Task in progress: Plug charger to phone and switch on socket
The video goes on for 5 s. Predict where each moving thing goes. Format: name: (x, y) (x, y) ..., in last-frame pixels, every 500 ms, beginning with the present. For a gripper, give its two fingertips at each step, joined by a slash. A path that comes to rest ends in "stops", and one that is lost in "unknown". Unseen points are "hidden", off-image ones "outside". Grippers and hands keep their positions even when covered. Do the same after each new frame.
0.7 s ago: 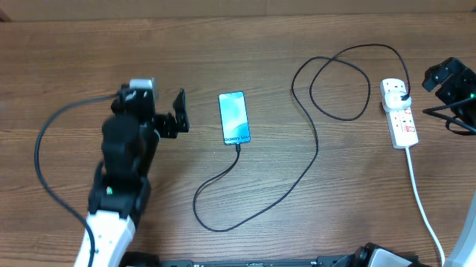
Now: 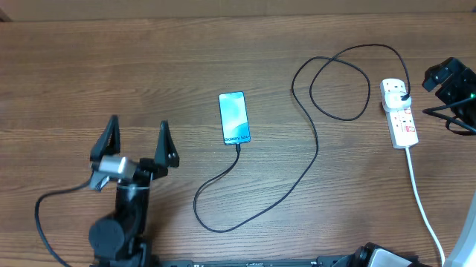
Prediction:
robot's left gripper: (118, 117)/(164, 122) (114, 140)/(159, 144) (124, 147)/(165, 147) (133, 156)/(173, 158) (116, 158)/(158, 156) stops
robot's right gripper: (430, 73)/(464, 101) (430, 73)/(464, 101) (430, 73)/(464, 101) (430, 73)/(464, 101) (430, 73)/(464, 101) (430, 73)/(464, 101) (430, 73)/(464, 101) (430, 73)/(464, 101) (444, 73)/outside (455, 94)/outside (405, 107)/(447, 120)

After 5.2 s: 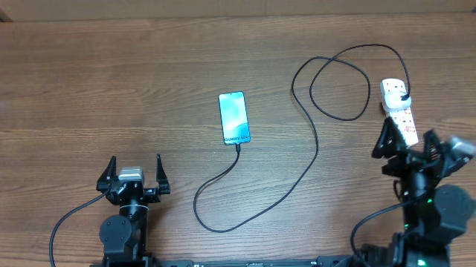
robot's right gripper: (388, 121)/(426, 132) (380, 137)/(419, 146) (363, 145)/(398, 153) (359, 146)/(394, 153) (357, 147)/(395, 152) (349, 148)/(389, 147) stops

